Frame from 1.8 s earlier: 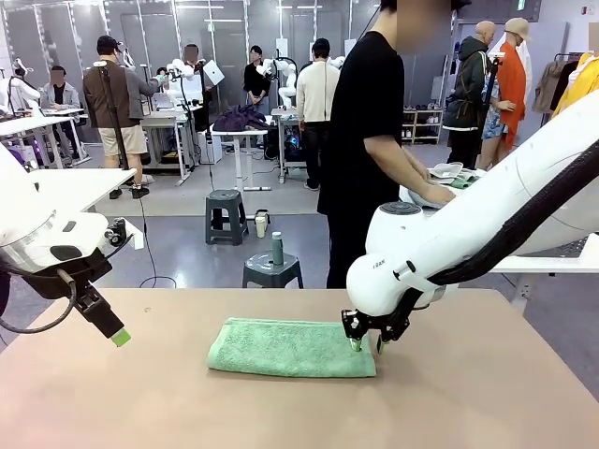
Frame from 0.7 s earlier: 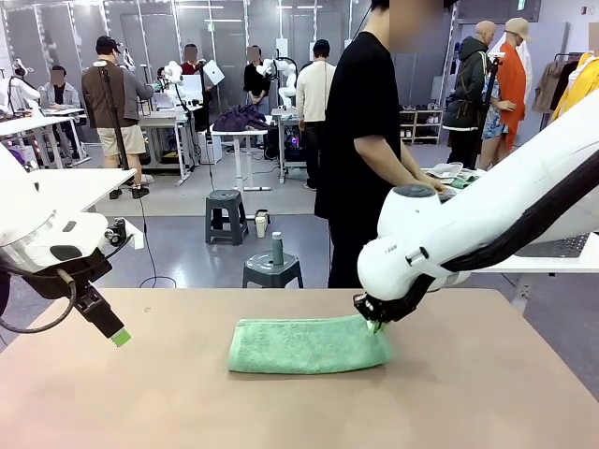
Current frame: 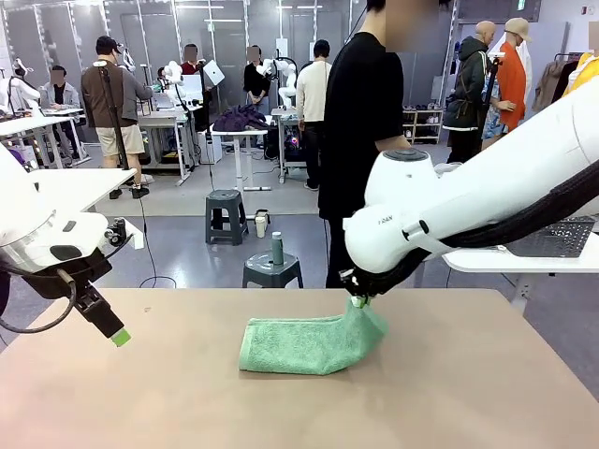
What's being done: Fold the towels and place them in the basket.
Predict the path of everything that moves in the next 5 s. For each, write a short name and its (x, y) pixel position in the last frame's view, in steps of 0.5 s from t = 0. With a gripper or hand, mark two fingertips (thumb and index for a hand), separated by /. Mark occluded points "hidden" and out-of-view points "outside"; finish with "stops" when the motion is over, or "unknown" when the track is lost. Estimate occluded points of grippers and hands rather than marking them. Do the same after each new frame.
green towel: (314, 342) (298, 343) (285, 344) stops
white towel: (449, 172) hidden hidden hidden hidden hidden hidden hidden hidden hidden (473, 126)
hand on the left: outside outside outside (493, 232)/(493, 243) (452, 235)/(446, 246) (400, 244)/(391, 252) (404, 244)/(396, 253) (406, 248)/(396, 258) (398, 248)/(387, 256) (390, 225)/(382, 233) outside
robot's right gripper: (363, 304)/(361, 304) (311, 307)/(309, 307) (278, 317)/(276, 317) (270, 323)/(250, 321) (270, 318)/(248, 315) (287, 311)/(247, 305) (286, 312)/(247, 306) (286, 312)/(247, 306) (286, 312)/(247, 306) (298, 287)/(257, 276) (341, 312)/(304, 292)

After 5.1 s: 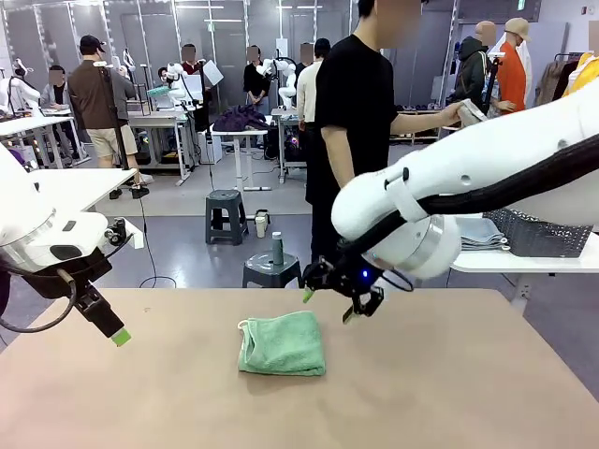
green towel: (282, 345) (282, 345) (282, 345) (279, 345) (272, 344) (267, 343) (267, 343) (280, 340) (337, 334) (414, 333) (456, 336)
white towel: (473, 126) (346, 199) (344, 229) hidden hidden hidden hidden hidden (312, 262) (321, 260) (313, 256)
hand on the left: outside (326, 224)/(320, 233) (278, 227)/(275, 238) (288, 223)/(285, 232) (289, 220)/(285, 229) (282, 219)/(279, 229) (263, 226)/(260, 236) (241, 231)/(238, 241) (233, 232)/(228, 241) (249, 229)/(244, 238) (276, 221)/(270, 230)
hand on the right: (462, 105)/(465, 115) (363, 170)/(366, 179) (342, 196)/(348, 204) outside outside outside outside (322, 223)/(327, 230) (308, 231)/(314, 238) (311, 231)/(316, 236) (303, 222)/(312, 225)
robot's right gripper: (341, 322)/(305, 301) (329, 343)/(298, 319) (326, 350)/(295, 327) (309, 347)/(289, 332) (299, 346)/(290, 339) (293, 343)/(290, 342) (294, 343)/(291, 341) (297, 338)/(294, 337) (354, 325)/(352, 323) (439, 326)/(436, 325) (488, 333)/(485, 332)

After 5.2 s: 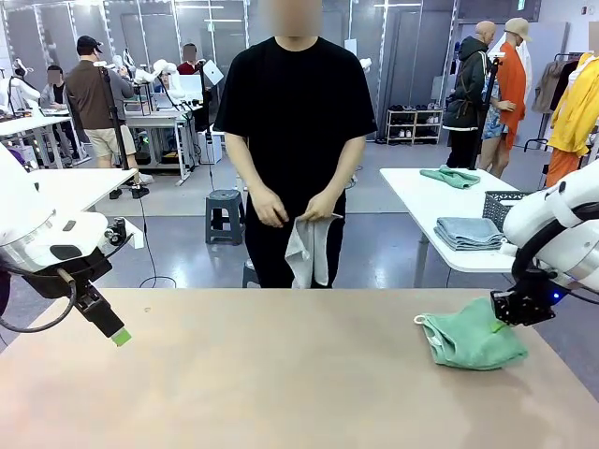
white towel: (310, 254) (294, 262) (281, 263) (302, 257) (280, 247) (271, 248) (268, 262) (284, 281) (288, 253) (281, 279) (277, 384)
hand on the left: (286, 218)/(280, 226) (277, 224)/(271, 230) (269, 222)/(262, 228) (280, 210)/(273, 215) (273, 203)/(267, 209) (257, 207)/(251, 213) (244, 227)/(238, 233) (239, 238)/(233, 245) (222, 183)/(215, 192) (202, 200)/(192, 203) (215, 323)/(203, 322)
hand on the right: (299, 218)/(310, 221) (314, 223)/(319, 228) (320, 226)/(325, 235) (298, 218)/(303, 228) (285, 208)/(289, 222) (292, 225)/(297, 232) (306, 236)/(311, 241) (325, 242)/(331, 248) (354, 188)/(361, 196) (364, 202)/(373, 204) (349, 319)/(358, 318)
robot's left gripper: (123, 340)/(102, 314) (123, 340)/(102, 314) (123, 340)/(102, 314) (123, 340)/(102, 314) (123, 340)/(102, 314) (123, 340)/(102, 314) (123, 340)/(102, 314) (123, 340)/(102, 314) (100, 298)/(78, 287) (5, 246)/outside outside
robot's right gripper: (499, 332)/(494, 331) (517, 327)/(481, 320) (513, 304)/(475, 302) (504, 300)/(466, 300) (506, 301)/(468, 301) (506, 301)/(468, 301) (506, 301)/(468, 301) (502, 297)/(464, 295) (507, 269)/(469, 263) (527, 254)/(502, 232) (565, 254)/(557, 229)

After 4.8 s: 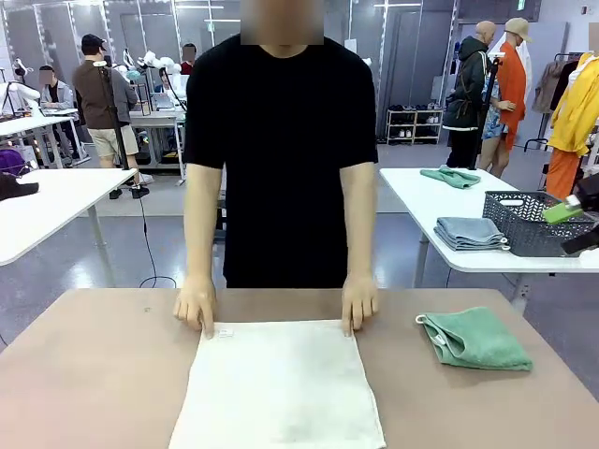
green towel: (451, 177) (451, 177) (451, 177) (451, 177) (451, 177) hidden hidden hidden hidden (423, 186) (424, 198)
hand on the left: (210, 335)/(197, 328) (222, 306)/(213, 313) (285, 272)/(279, 284) (337, 260)/(328, 270) (351, 263)/(337, 271) outside outside (420, 185)/(419, 194) outside (430, 175)/(427, 182) (430, 197)/(427, 207)
hand on the right: (347, 334)/(358, 328) (351, 296)/(359, 302) (353, 255)/(357, 265) outside outside outside outside outside outside (410, 150)/(417, 152) outside
robot's left gripper: outside outside outside outside outside (37, 366)/(80, 313) (109, 403)/(136, 349) (126, 398)/(146, 346) (135, 406)/(155, 355) (160, 440)/(176, 389) outside/(186, 404)
robot's right gripper: (561, 252)/(546, 222) (564, 257)/(558, 239) (564, 257)/(559, 239) (564, 257)/(559, 239) (524, 261)/(520, 266) (428, 281)/(427, 322) (392, 348)/(391, 397) (386, 358)/(385, 406) (376, 366)/(378, 415) (364, 393)/(371, 443) (362, 411)/outside

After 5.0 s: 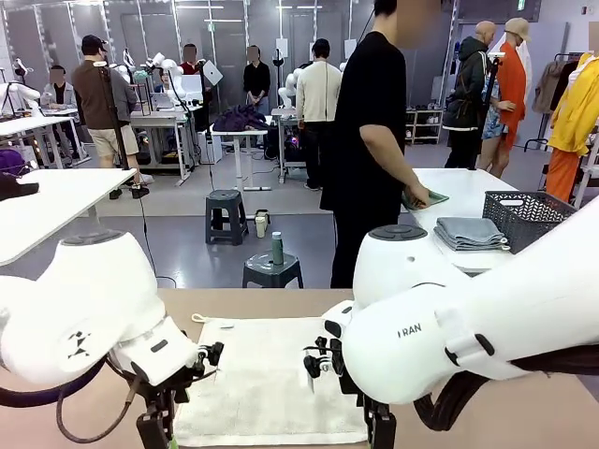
white towel: (274, 381) (274, 381) (274, 381) (274, 381) (275, 382) (275, 376) (275, 366) (275, 365) (275, 361) (276, 354) (276, 353)
green towel: (424, 198) (498, 150) (487, 164) (443, 196) (441, 196) (440, 195) (443, 186) (447, 191) (449, 195) hidden hidden
hand on the left: (430, 197)/(427, 207) (494, 133)/(497, 142) (477, 150)/(478, 159) (451, 195)/(449, 204) (475, 200)/(470, 210) (476, 205)/(470, 214) (439, 179)/(439, 190) (446, 188)/(444, 199) (450, 194)/(446, 204) outside outside
hand on the right: outside (477, 100)/(486, 107) outside outside outside outside (434, 169)/(442, 172) (440, 173)/(448, 177) (443, 176)/(451, 180) outside outside
robot's left gripper: outside/(186, 404) outside/(188, 412) outside/(186, 429) (184, 447)/(188, 431) (187, 436)/(188, 433) (186, 423)/(186, 421) (175, 392)/(176, 391) (182, 386)/(183, 385) (199, 349)/(199, 348) (206, 332)/(206, 330) (207, 338)/(211, 312)
robot's right gripper: (362, 411)/outside (364, 418)/outside (366, 430)/outside (365, 433)/(367, 447) (366, 435)/(367, 437) (367, 409)/(367, 411) (368, 388)/(368, 390) (355, 368)/(355, 370) (356, 339)/(355, 341) (352, 328)/(352, 330) (352, 321)/(348, 338)

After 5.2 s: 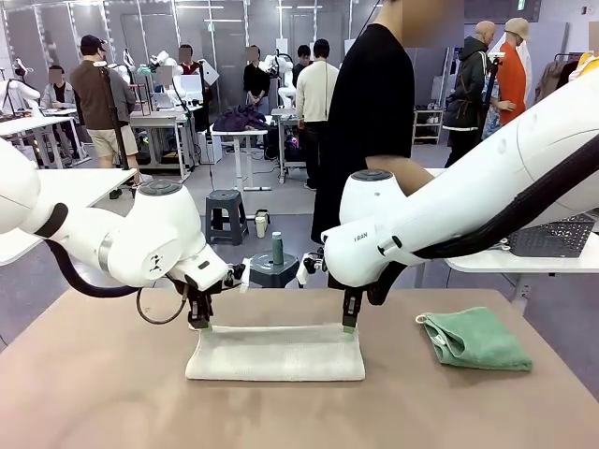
white towel: (276, 354) (276, 354) (276, 354) (276, 354) (276, 354) (276, 354) (276, 354) (276, 354) (278, 353) (283, 353) (289, 353)
green towel: hidden hidden hidden hidden hidden hidden hidden hidden (470, 178) (459, 185) (461, 186)
dark plastic basket: (540, 224) (540, 224) (540, 224) (540, 224) hidden hidden hidden (468, 193) stops
hand on the left: outside outside outside outside outside outside outside (493, 167)/(490, 178) (478, 174)/(475, 185) (473, 177)/(469, 187) outside
hand on the right: outside outside outside outside outside (473, 191)/(486, 190) (444, 180)/(455, 179) (426, 174)/(436, 174) (426, 175)/(436, 175) (429, 173)/(439, 173) (433, 172)/(446, 171)
robot's left gripper: (206, 332)/(210, 307) (202, 327)/(202, 297) (182, 335)/(159, 312) (152, 362)/(124, 337) stops
robot's right gripper: (353, 308)/(347, 334) (361, 293)/(350, 320) (378, 311)/(342, 320) (389, 338)/(347, 339) (395, 345)/(352, 345) (393, 345)/(351, 346) (386, 349)/(345, 348) (372, 358)/(352, 357) (364, 355)/(351, 354) (356, 353)/(354, 353) (362, 346)/(361, 346)

